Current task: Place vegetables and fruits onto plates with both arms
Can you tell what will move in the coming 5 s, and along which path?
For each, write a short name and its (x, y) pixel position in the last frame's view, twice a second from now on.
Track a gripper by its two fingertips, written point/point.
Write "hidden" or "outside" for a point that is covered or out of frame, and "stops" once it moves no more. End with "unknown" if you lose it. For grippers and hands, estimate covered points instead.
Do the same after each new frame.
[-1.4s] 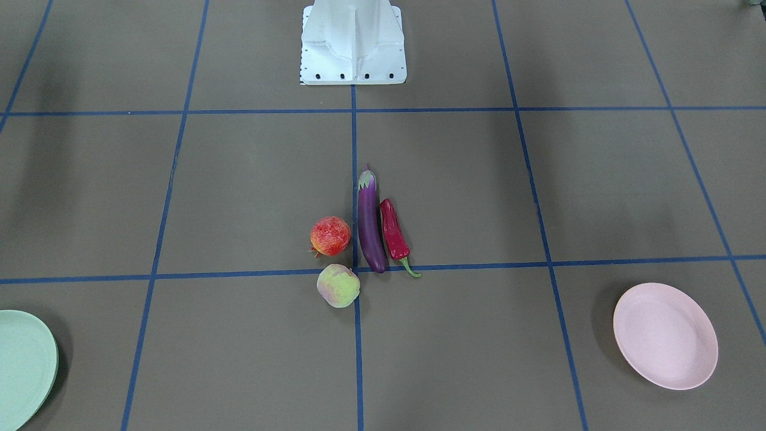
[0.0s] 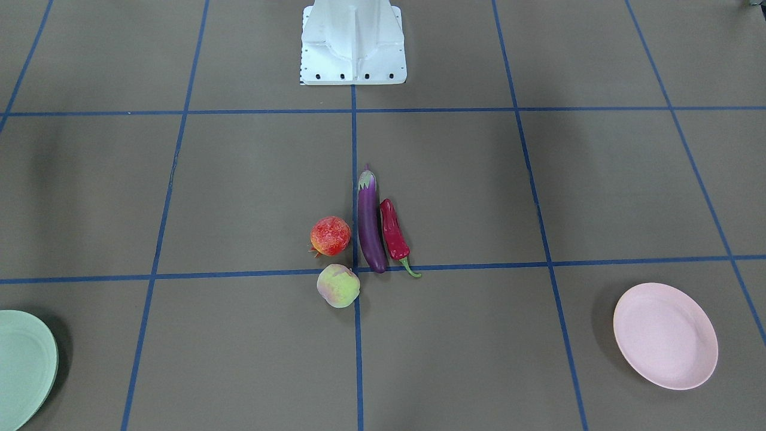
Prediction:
green-pink peach: (339, 285) (336, 288) (334, 291) (332, 294) (326, 300) (322, 305) (320, 307) (318, 310) (318, 309) (309, 310) (228, 333)
robot's right gripper: outside (99, 200)/(48, 233) (284, 238)/(235, 264) (350, 261)/(307, 283) (352, 269)/(312, 289) (336, 288)/(294, 310) (330, 300)/(288, 322) (342, 300)/(300, 324) (344, 299)/(302, 322) (339, 296)/(300, 318) (332, 301)/(299, 319)

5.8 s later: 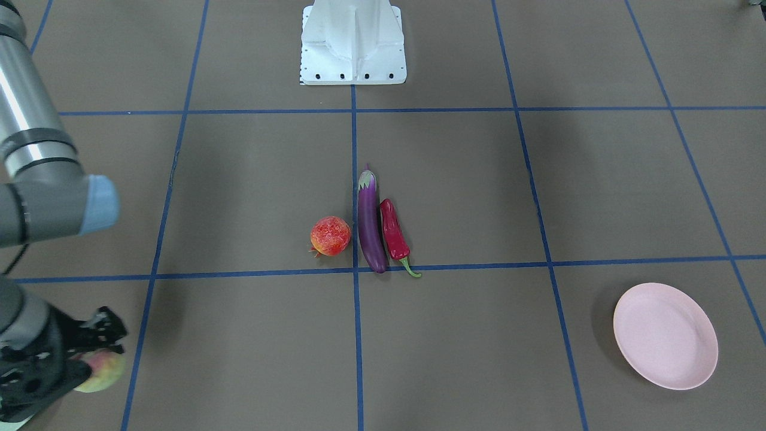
green-pink peach: (99, 369) hidden hidden (0, 345) (1, 349) (1, 351) (1, 351) (1, 351) (1, 351) (1, 351) hidden
red pomegranate: (330, 236) (330, 236) (330, 236) (330, 236) (330, 236) (330, 236) (330, 236) (296, 260) (256, 289) (178, 328) (57, 378)
robot's right gripper: (118, 351)/(72, 380) outside outside (134, 311)/(72, 337) (310, 245)/(262, 261) (354, 231)/(312, 242) (352, 229)/(312, 240) (349, 231)/(312, 240) (323, 258)/(283, 269) (192, 327)/(144, 346) (72, 374)/(19, 396)

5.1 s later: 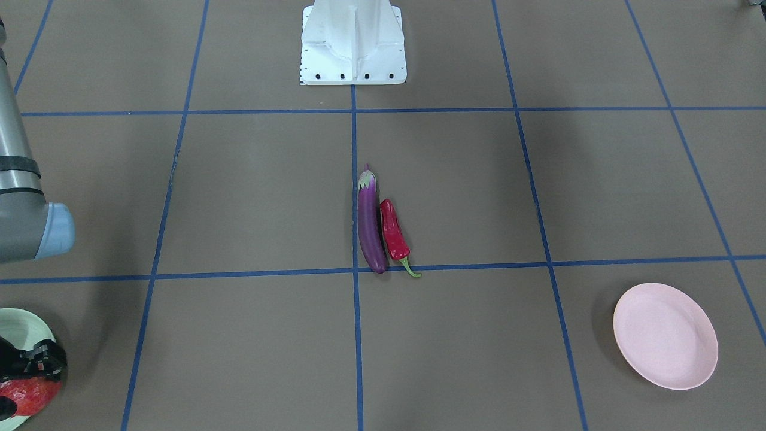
purple eggplant: (370, 221) (370, 221) (370, 221) (370, 221) (370, 221) (370, 221) (370, 221) (370, 221) (370, 221) (377, 225) (431, 255)
robot's left gripper: outside outside outside outside outside/(725, 156) (598, 179)/(551, 168) (446, 178)/(401, 178) (400, 182)/(359, 181) (382, 189)/(344, 190) (369, 192)/(353, 192) (375, 193)/(360, 193)
robot's right gripper: (55, 380)/(0, 402) (33, 382)/outside (8, 376)/outside outside outside outside stops

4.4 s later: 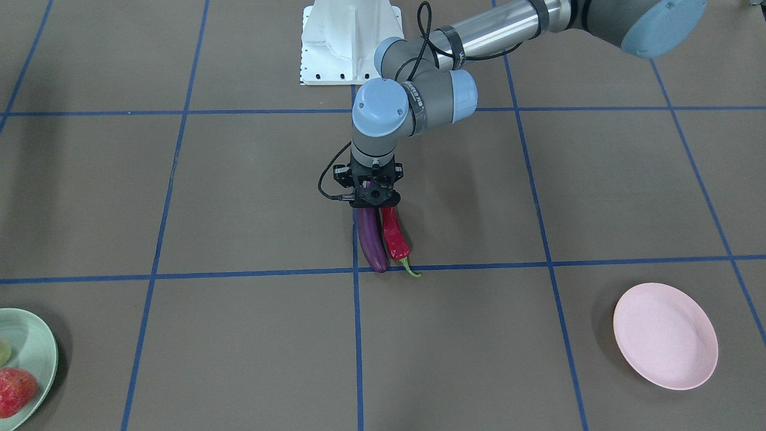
purple eggplant: (370, 221) (425, 251) (480, 281) (536, 299) (593, 316) (650, 333) (657, 335) stops
red chili pepper: (395, 236) (395, 236) (395, 236) (395, 236) (395, 236) (395, 236) (395, 236) (395, 236) (396, 237) (403, 242) (409, 248)
robot's left gripper: (369, 191)/(352, 191) (371, 193)/(356, 193) (456, 228)/(439, 229) (651, 304)/(632, 303) (715, 311)/(697, 308) (678, 301)/(655, 295) (658, 299)/(608, 286) (518, 270)/(470, 272) (434, 236)/(391, 244) (413, 225)/(376, 234) (400, 229)/(385, 233)

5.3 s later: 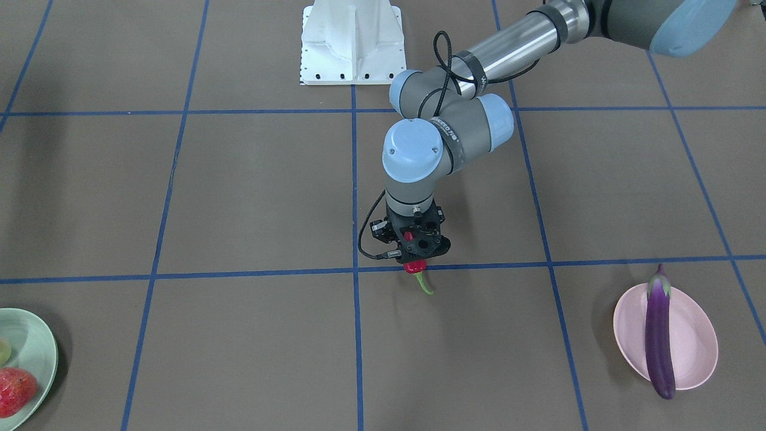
red chili pepper: (413, 251) (532, 290) (651, 329) (728, 354) (691, 346) stops
robot's left gripper: (411, 243)/(398, 246) (536, 301)/(520, 300) (709, 339)/(690, 335) (755, 341)/(718, 336) (759, 335)/(697, 327) outside/(755, 277) outside outside outside outside outside

